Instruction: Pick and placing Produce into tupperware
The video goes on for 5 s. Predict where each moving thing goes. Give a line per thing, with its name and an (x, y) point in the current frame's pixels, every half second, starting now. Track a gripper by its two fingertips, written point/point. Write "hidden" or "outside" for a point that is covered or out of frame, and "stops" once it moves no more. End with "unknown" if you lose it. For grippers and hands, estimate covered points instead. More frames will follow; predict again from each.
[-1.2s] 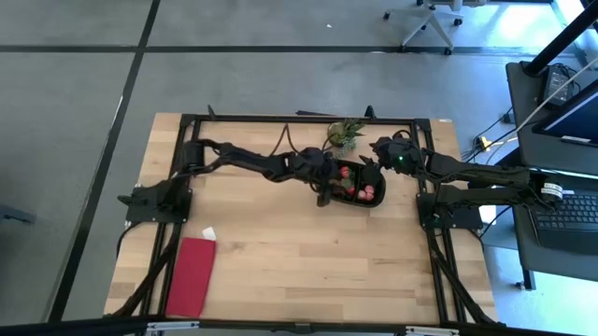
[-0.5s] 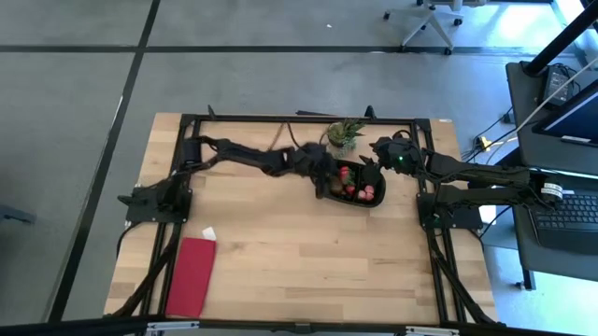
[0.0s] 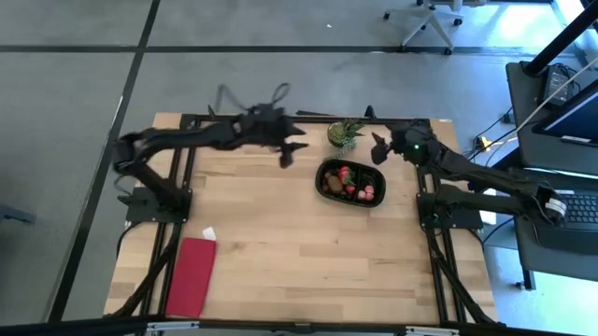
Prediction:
robot's left gripper: (307, 134)/(309, 144) (267, 138)/(270, 147) (244, 145)/(248, 154) (239, 150)/(243, 158) (230, 149)/(234, 157) stops
robot's right gripper: (372, 134)/(384, 126) (375, 140)/(386, 131) (388, 147)/(398, 137) (390, 149)/(399, 139) (388, 151)/(397, 141) stops

